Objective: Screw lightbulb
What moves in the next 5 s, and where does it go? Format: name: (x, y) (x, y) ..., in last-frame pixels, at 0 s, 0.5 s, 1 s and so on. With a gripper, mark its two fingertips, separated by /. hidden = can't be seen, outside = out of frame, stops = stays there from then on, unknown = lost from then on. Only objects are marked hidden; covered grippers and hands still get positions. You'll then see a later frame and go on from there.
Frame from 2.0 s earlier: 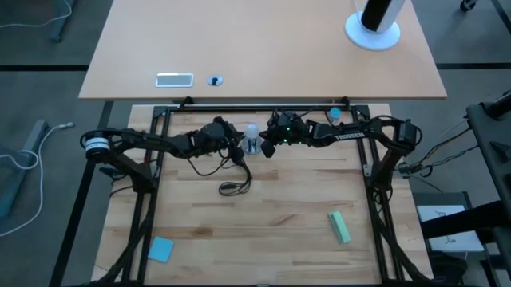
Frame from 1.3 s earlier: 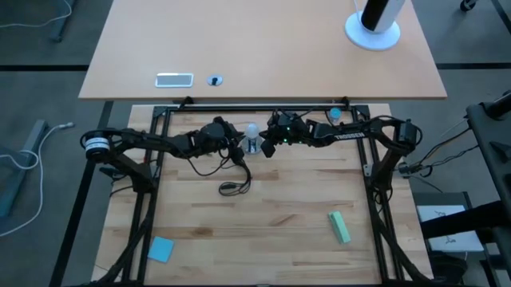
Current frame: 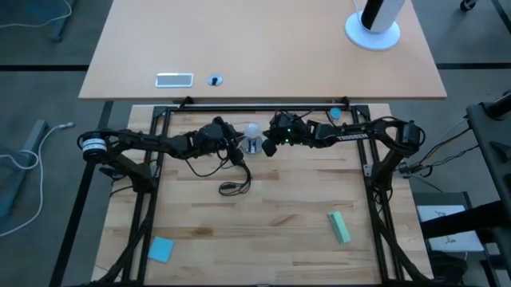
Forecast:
robot's left gripper: (243, 134)/(244, 136) (244, 133)/(244, 135) (242, 132)/(243, 134) (241, 135)/(242, 136) (243, 134)/(244, 136) (242, 139)/(243, 141) (243, 136)/(244, 138) (242, 146)/(243, 148) (240, 134)/(241, 136) stops

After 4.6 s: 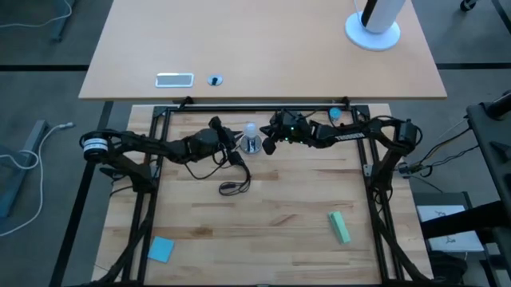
robot's left gripper: (241, 132)/(242, 134) (240, 131)/(241, 133) (240, 137)/(241, 139) (248, 153)/(249, 155) (240, 139)/(242, 141) (238, 135)/(239, 137) (238, 131)/(239, 133) (238, 133)/(239, 134) (240, 132)/(241, 134) (239, 130)/(240, 131) (236, 134)/(237, 136)
robot's right gripper: (260, 129)/(260, 129) (254, 133)/(254, 133) (257, 133)/(257, 133) (257, 130)/(257, 130) (258, 129)/(258, 129) (258, 129)/(258, 129) (256, 131)/(256, 131) (257, 133)/(257, 133) (253, 128)/(253, 128) (251, 135)/(251, 135) (260, 128)/(260, 128)

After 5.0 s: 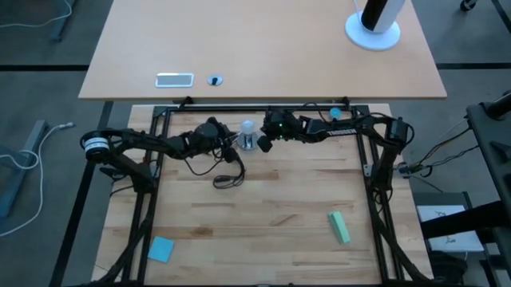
white lightbulb: (248, 128) (247, 128) (247, 128) (247, 127) (250, 126) (253, 125) (253, 127) (254, 130) (254, 134) stops
round silver lamp socket: (248, 140) (247, 140) (247, 140) (248, 140) (251, 139) (253, 138) (254, 140) (254, 143) (254, 147) stops
robot's left gripper: (236, 134)/(237, 136) (240, 130)/(241, 132) (237, 132)/(239, 134) (239, 136)/(240, 138) (246, 136)/(249, 141) (248, 134)/(253, 141) (249, 141)/(253, 146) (248, 146)/(252, 152) (245, 146)/(250, 153) (234, 141)/(238, 147) (229, 139)/(232, 145)
robot's right gripper: (260, 128)/(260, 128) (255, 130)/(255, 130) (256, 135)/(256, 135) (259, 135)/(259, 135) (260, 137)/(260, 137) (260, 137)/(260, 137) (261, 138)/(261, 138) (262, 138)/(262, 138) (265, 138)/(265, 138) (266, 139)/(266, 139) (263, 143)/(263, 143)

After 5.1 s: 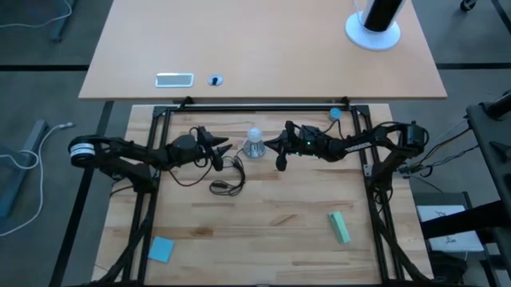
robot's left gripper: (229, 140)/(232, 145) (229, 140)/(232, 144) (230, 140)/(232, 144) (229, 140)/(232, 145) (233, 135)/(233, 135) (243, 135)/(243, 135) (249, 137)/(249, 137) (248, 139)/(248, 139) (248, 135)/(248, 135) (245, 135)/(245, 135) (244, 138)/(244, 138)
robot's right gripper: (263, 143)/(263, 143) (264, 142)/(264, 142) (264, 141)/(264, 141) (264, 141)/(264, 141) (266, 131)/(266, 131) (265, 131)/(265, 131) (264, 136)/(264, 136) (267, 134)/(267, 134) (262, 132)/(262, 132) (258, 140)/(258, 140) (261, 139)/(261, 139)

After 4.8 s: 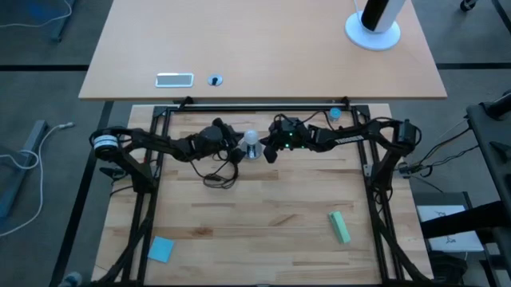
robot's left gripper: (244, 135)/(244, 135) (245, 139)/(245, 139) (243, 142)/(243, 142) (242, 143)/(242, 143) (239, 137)/(239, 137) (238, 142)/(238, 142) (240, 142)/(240, 142) (246, 140)/(246, 140) (244, 137)/(244, 137) (240, 145)/(240, 145) (240, 145)/(241, 147)

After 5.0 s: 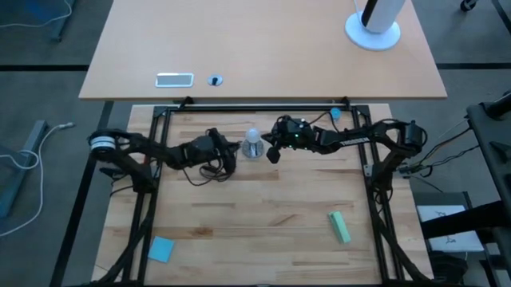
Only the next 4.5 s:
robot's left gripper: (240, 145)/(241, 147) (247, 142)/(253, 151) (249, 144)/(253, 150) (250, 147)/(252, 149) (246, 145)/(250, 151) (240, 141)/(245, 150) (242, 139)/(244, 145) (243, 138)/(243, 138) (247, 140)/(247, 140) (248, 142)/(248, 142)

